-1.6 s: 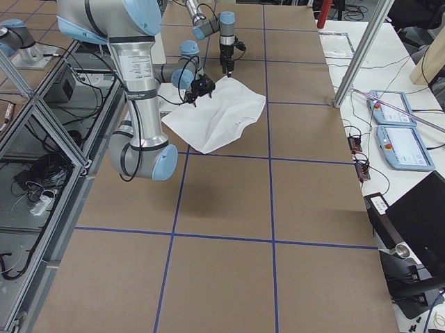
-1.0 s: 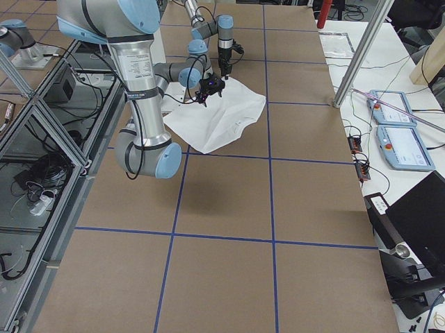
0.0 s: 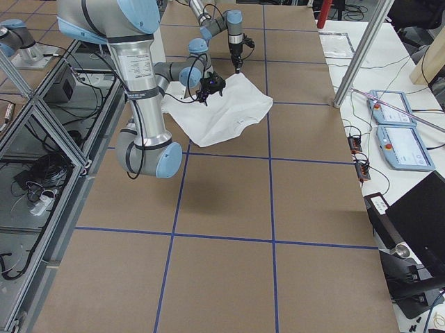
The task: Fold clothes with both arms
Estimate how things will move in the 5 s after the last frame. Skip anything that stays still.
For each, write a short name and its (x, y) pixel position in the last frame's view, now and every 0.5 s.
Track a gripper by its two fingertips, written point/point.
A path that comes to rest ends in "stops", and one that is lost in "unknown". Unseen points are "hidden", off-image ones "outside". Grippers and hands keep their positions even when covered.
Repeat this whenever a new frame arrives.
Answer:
white garment: (218, 108) (231, 105) (243, 102) (249, 101) stops
robot's left gripper: (238, 74)/(238, 74) (276, 72)/(276, 72) (290, 74)/(291, 75) (282, 68)/(285, 70) (280, 67)/(283, 68) stops
robot's right gripper: (221, 96)/(207, 105) (222, 95)/(208, 104) (225, 94)/(212, 103) (224, 100)/(213, 110) (230, 94)/(222, 106) (240, 92)/(236, 105) (243, 96)/(240, 105) (241, 100)/(241, 101) (239, 102)/(239, 102) (240, 106)/(240, 106) (240, 98)/(234, 110)

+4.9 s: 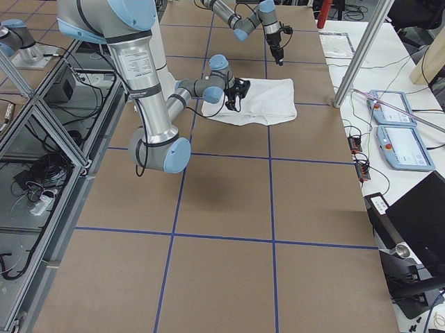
robot's left gripper: (278, 65)/(281, 66) (278, 64)/(281, 66) (278, 63)/(280, 65) (277, 63)/(280, 64) (277, 63)/(279, 64) (277, 63)/(280, 64) (277, 62)/(279, 64) (276, 62)/(279, 64) (276, 62)/(278, 63) (274, 61)/(277, 62) (244, 64)/(248, 65)
robot's right gripper: (241, 100)/(236, 110) (226, 99)/(216, 111) (213, 106)/(202, 117) (209, 108)/(198, 118) (208, 109)/(198, 118) (209, 109)/(199, 117) (210, 110)/(200, 118) (210, 111)/(202, 118) (208, 112)/(206, 114) stops

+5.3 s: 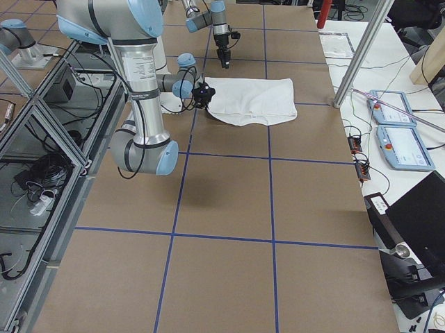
white garment: (250, 101) (250, 101) (248, 100) (242, 99) (236, 99) (229, 99) (234, 100) (242, 100) (250, 101) stops
robot's left gripper: (225, 69)/(228, 69) (208, 77)/(212, 79) (206, 79)/(209, 80) (205, 79)/(206, 79) (194, 74)/(194, 74) (192, 70)/(192, 70) (205, 64)/(205, 64) (239, 67)/(239, 67) (263, 69)/(263, 69) (274, 73)/(274, 73) (285, 63)/(288, 65)
robot's right gripper: (208, 110)/(207, 110) (208, 109)/(207, 110) (208, 109)/(207, 109) (208, 108)/(207, 109) (195, 105)/(195, 105) (185, 102)/(185, 103) (208, 97)/(207, 97) (243, 98)/(242, 99) (264, 102)/(264, 103) (275, 109)/(271, 112) (289, 117)/(282, 129)

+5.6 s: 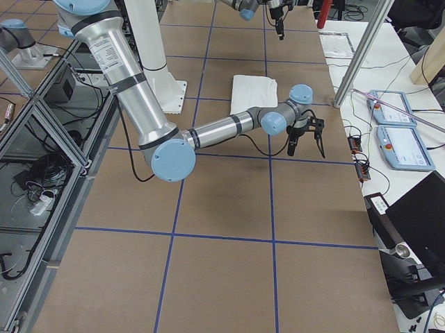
robot's left gripper: (283, 39)/(282, 42) (283, 12)/(280, 15) outside/(277, 2) outside/(274, 2) outside/(267, 4) outside/(261, 1) stops
robot's right gripper: (294, 139)/(290, 154) (294, 169)/(294, 188) (282, 197)/(285, 219) (262, 209)/(263, 232) (257, 210)/(258, 234) (256, 208)/(258, 231) (255, 206)/(256, 229) (254, 204)/(254, 227) (252, 202)/(253, 225) stops

